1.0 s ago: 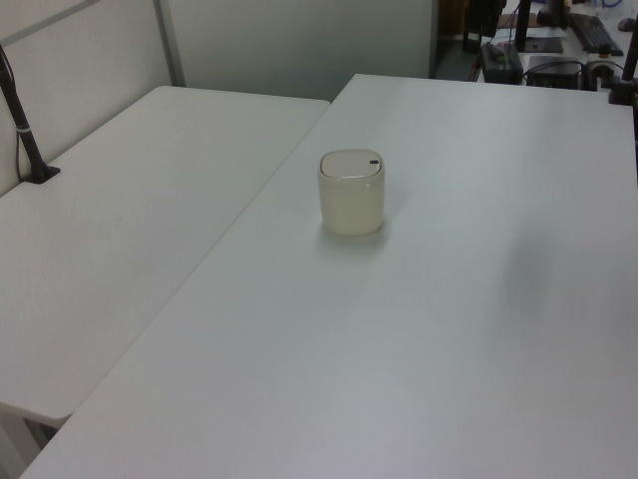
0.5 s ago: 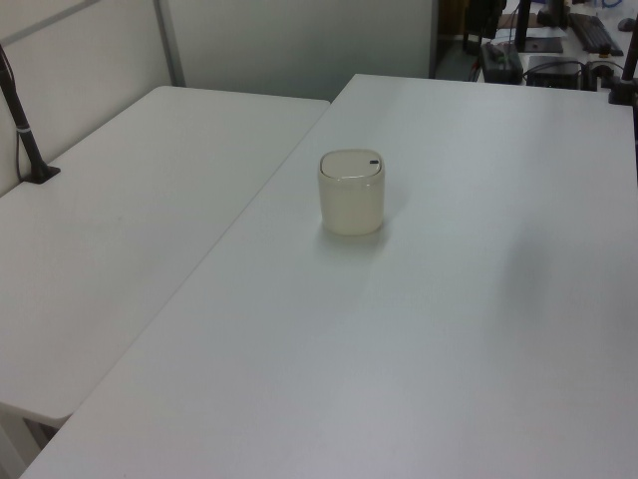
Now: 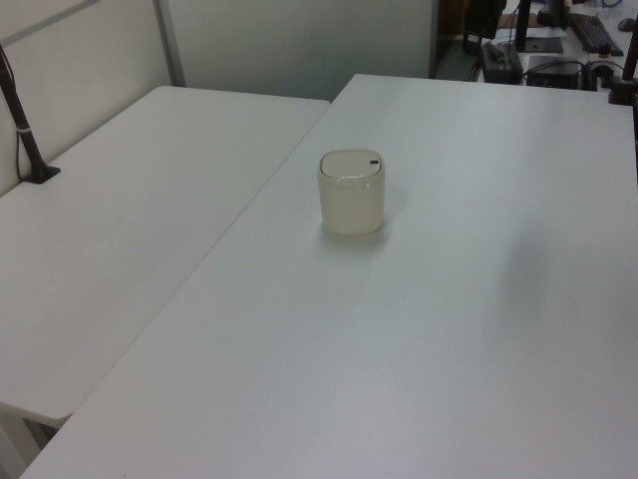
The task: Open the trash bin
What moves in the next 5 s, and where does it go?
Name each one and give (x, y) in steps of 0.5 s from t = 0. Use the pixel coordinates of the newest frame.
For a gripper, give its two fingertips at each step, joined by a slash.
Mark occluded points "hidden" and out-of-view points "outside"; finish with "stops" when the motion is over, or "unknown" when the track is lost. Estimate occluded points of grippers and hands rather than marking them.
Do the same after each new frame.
gripper: (488, 40)/(472, 55) (487, 40)/(472, 56) (487, 42)/(471, 58) (478, 53)/(473, 70) (474, 63)/(470, 81) (448, 89)/(443, 96) (401, 111)/(401, 111) (376, 131)/(375, 131) (372, 147)/(371, 147) (371, 155)/(370, 155) (369, 161)/(369, 161)

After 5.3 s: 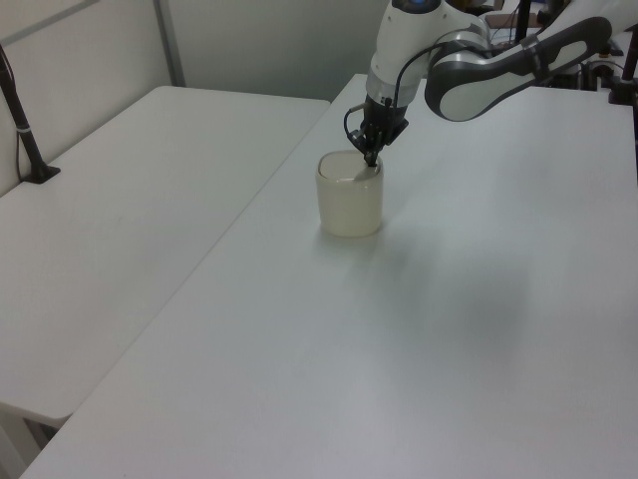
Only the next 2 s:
gripper: (369, 161)/(369, 161) (368, 153)/(368, 153) (387, 111)/(387, 111) (432, 77)/(428, 78) (469, 57)/(447, 71)

